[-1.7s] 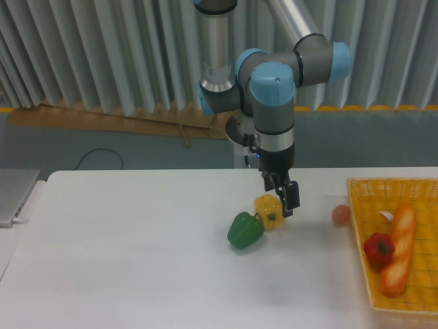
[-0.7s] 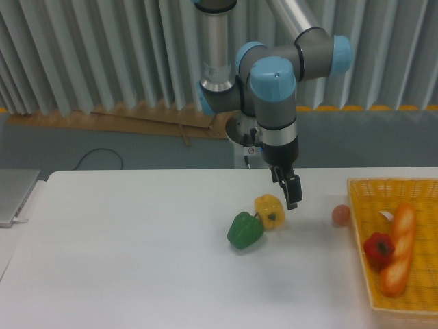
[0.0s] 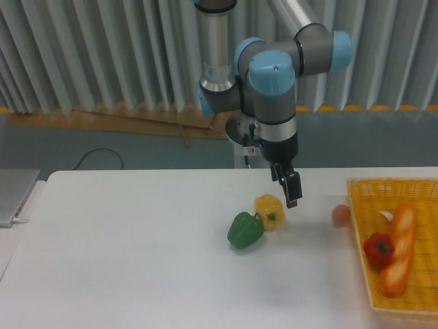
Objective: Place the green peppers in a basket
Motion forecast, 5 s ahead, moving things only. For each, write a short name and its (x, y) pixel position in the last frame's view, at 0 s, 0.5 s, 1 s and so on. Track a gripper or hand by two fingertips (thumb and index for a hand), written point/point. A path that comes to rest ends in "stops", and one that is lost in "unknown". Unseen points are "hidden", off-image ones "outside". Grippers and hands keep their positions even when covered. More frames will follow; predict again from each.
gripper: (292, 205)/(278, 180) (287, 206)/(273, 181) (279, 213)/(252, 194) (287, 231)/(263, 209) (289, 226)/(265, 206) (271, 236)/(249, 214) (261, 237)/(240, 217) (272, 239)/(251, 219) (267, 235)/(246, 216) (257, 234)/(238, 214) (260, 235)/(240, 216)

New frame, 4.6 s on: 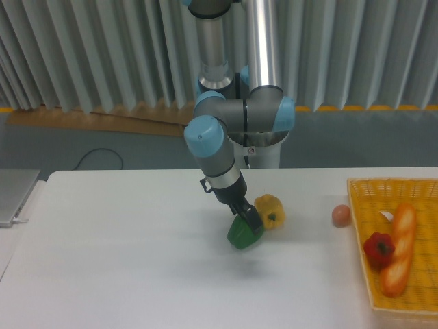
green bell pepper: (246, 230) (247, 232) (248, 236) (251, 239) (254, 242) (255, 242) (252, 240) (252, 240) (253, 241) stops
gripper: (257, 233)/(238, 214) (260, 237)/(241, 219) (263, 242)/(243, 223) (266, 244)/(246, 225) (264, 243)/(253, 233) (267, 242)/(257, 233) (272, 246)/(251, 227) (272, 248)/(251, 230) (277, 252)/(257, 234) (276, 251)/(262, 238) (272, 247)/(265, 242)

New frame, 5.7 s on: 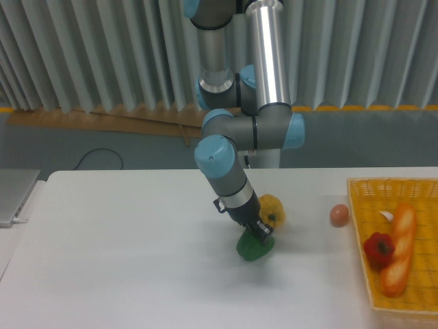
green bell pepper: (255, 244) (256, 243) (255, 243) (255, 243) (255, 243) (255, 243) (255, 243) (255, 244) (257, 249) (259, 252) (259, 252)
human hand on the left: outside outside outside outside outside outside outside (430, 14)/(420, 25) (422, 14)/(411, 24) (410, 12)/(398, 24) (415, 17)/(402, 32)
human hand on the right: outside outside outside outside outside outside outside (429, 12)/(419, 18) (419, 10)/(410, 17) (407, 8)/(399, 16) (418, 12)/(413, 19)
gripper: (267, 244)/(260, 238) (274, 246)/(260, 236) (288, 239)/(259, 224) (275, 216)/(247, 201) (249, 216)/(224, 200) (243, 226)/(218, 210) (269, 237)/(243, 220) (271, 246)/(244, 229) (274, 253)/(247, 237) (275, 256)/(248, 240) (280, 260)/(253, 244)

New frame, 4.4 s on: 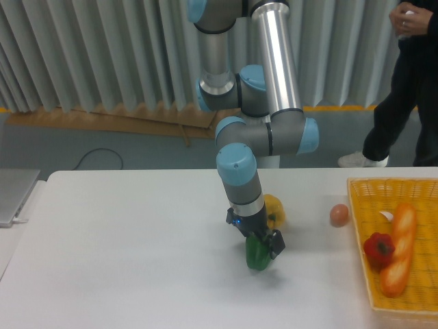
green bell pepper: (259, 252) (259, 252) (257, 253) (257, 253) (261, 247) (268, 239) (287, 223) (314, 209) (344, 200) (366, 195) (380, 201)
human hand on the left: (409, 10)/(397, 21) (415, 17)/(402, 32) (414, 16)/(401, 31) (410, 16)/(400, 30) (412, 16)/(402, 31) (413, 16)/(403, 31) (408, 15)/(398, 29) (380, 11)/(370, 21) (340, 1)/(333, 4) outside (170, 19)/(162, 32)
human hand on the right: (404, 6)/(396, 14) (417, 13)/(412, 21) (417, 9)/(412, 16) (410, 12)/(403, 18) (414, 12)/(407, 18) (414, 12)/(408, 18) (407, 11)/(400, 17) (375, 7)/(368, 13) (338, 0)/(331, 1) outside (164, 15)/(158, 21)
gripper: (275, 256)/(248, 239) (277, 260)/(250, 244) (278, 260)/(252, 243) (275, 259)/(257, 248) (272, 257)/(261, 250) (277, 248)/(266, 242) (298, 230)/(289, 222) (325, 219)/(317, 210) (357, 210)/(351, 200) (378, 202)/(373, 192) (389, 212)/(384, 202)

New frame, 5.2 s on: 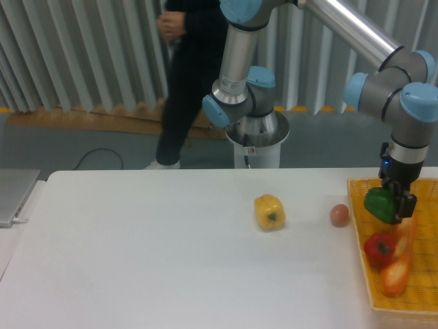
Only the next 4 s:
green bell pepper: (383, 205) (382, 214) (379, 223) stops
human hand on the left: (170, 19)/(162, 32) (122, 35)/(112, 47) (85, 57)/(73, 69) (73, 74)/(58, 86) (55, 62)/(41, 72) (36, 36)/(25, 47) outside outside outside
human hand on the right: (164, 15)/(158, 21) (141, 52)/(155, 62) (134, 101)/(176, 117) (197, 160)/(240, 130) (139, 147)/(163, 134) (55, 108)/(70, 117) outside outside outside
gripper: (392, 216)/(387, 206) (403, 227)/(390, 200) (397, 228)/(383, 203) (342, 223)/(326, 198) (304, 207)/(288, 183) (280, 187)/(266, 164) (274, 184)/(264, 159) (274, 161)/(262, 136) (275, 164)/(263, 140)

